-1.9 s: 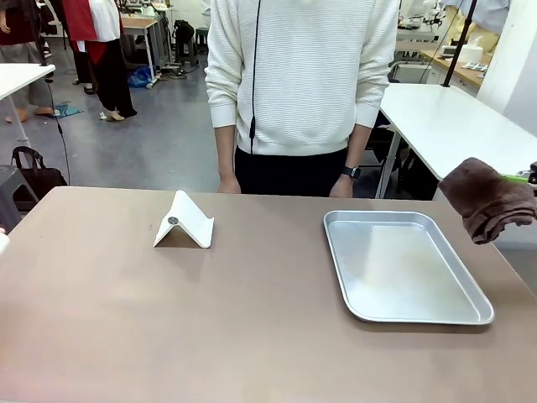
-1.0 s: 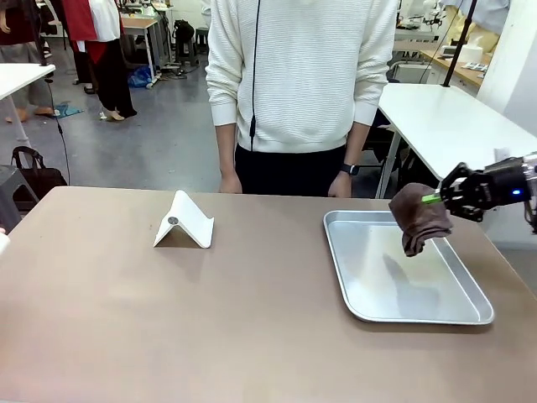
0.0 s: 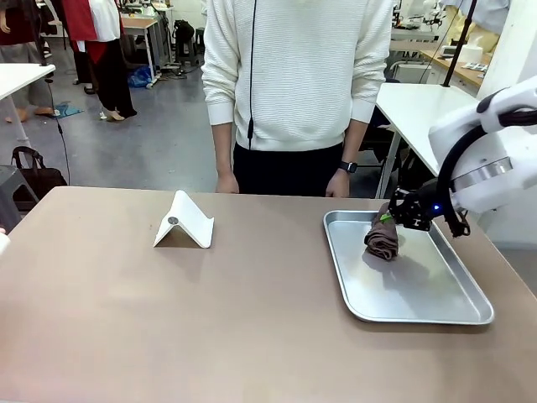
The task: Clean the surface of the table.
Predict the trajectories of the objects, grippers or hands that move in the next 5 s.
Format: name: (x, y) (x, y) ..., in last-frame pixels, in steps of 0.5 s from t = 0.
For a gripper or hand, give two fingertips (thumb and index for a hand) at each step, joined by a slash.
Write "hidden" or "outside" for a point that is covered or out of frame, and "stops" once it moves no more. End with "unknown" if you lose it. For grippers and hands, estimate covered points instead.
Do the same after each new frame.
brown rolled towel: (383, 233) (377, 233) (368, 234) (366, 235) (385, 232) (404, 229) (425, 217) (462, 204) (486, 210) stops
robot's right gripper: (383, 223)/(382, 221) (373, 228)/(371, 226) (354, 228)/(353, 227) (355, 232)/(353, 231) (377, 233)/(375, 231) (406, 228)/(404, 226) (428, 200)/(428, 197) (474, 184)/(474, 180) (503, 189)/(504, 186) stops

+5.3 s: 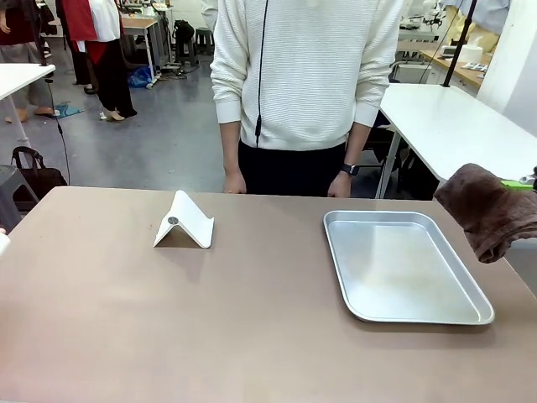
brown rolled towel: (490, 211) (462, 198) (383, 179) (312, 192) (279, 228) (279, 238) (278, 242) (271, 247) (267, 250) stops
pink lint roller with black handle: (2, 242) (4, 230) (48, 201) (135, 186) (193, 186) (200, 186) (203, 187) (203, 185) (206, 190) (202, 195) (194, 198)
hand on the left: (243, 194)/(236, 205) (246, 194)/(238, 205) (248, 193)/(241, 204) (249, 192)/(241, 203) (248, 192)/(240, 203) (242, 193)/(235, 204) (237, 193)/(229, 204) (233, 194)/(226, 205) (232, 195)/(224, 206) (232, 198)/(224, 209) (231, 201)/(224, 212)
robot's left gripper: outside outside outside (120, 163)/(117, 174) (173, 166)/(167, 174) (186, 168)/(180, 175) (188, 167)/(182, 174) (189, 169)/(182, 174) (200, 171)/(193, 175) (197, 176)/(190, 180) (186, 180)/(179, 185)
robot's right gripper: (502, 191)/(503, 187) (486, 180)/(487, 177) (388, 154)/(388, 151) (306, 170)/(305, 167) (280, 211)/(279, 208) (280, 227)/(279, 224) (277, 228)/(275, 225) (271, 230)/(270, 228) (272, 244)/(271, 242) stops

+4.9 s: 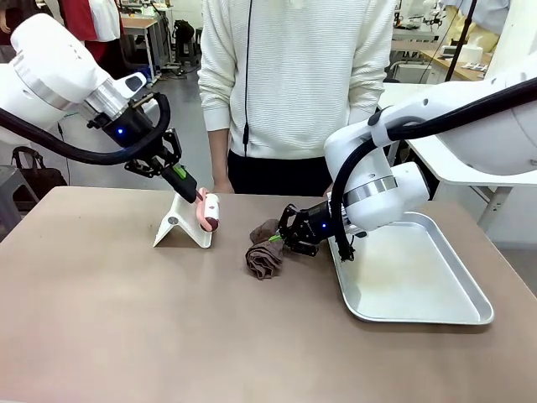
pink lint roller with black handle: (193, 196) (196, 206) (197, 207) (194, 207) stops
robot's left gripper: (186, 177)/(179, 182) (189, 188)/(183, 193) (190, 188)/(183, 192) (186, 188)/(179, 192) (188, 186)/(173, 195) (186, 187)/(164, 200) (178, 177)/(147, 194) (149, 173)/(126, 197) (87, 187)/(88, 220) (53, 165)/(74, 203) (52, 165)/(73, 203)
robot's right gripper: (272, 244)/(271, 242) (272, 244)/(271, 242) (272, 244)/(271, 242) (272, 244)/(271, 242) (273, 246)/(270, 241) (276, 250)/(269, 236) (285, 253)/(270, 225) (307, 243)/(292, 209) (365, 236)/(367, 193) (411, 231)/(424, 187) (408, 233)/(420, 189)

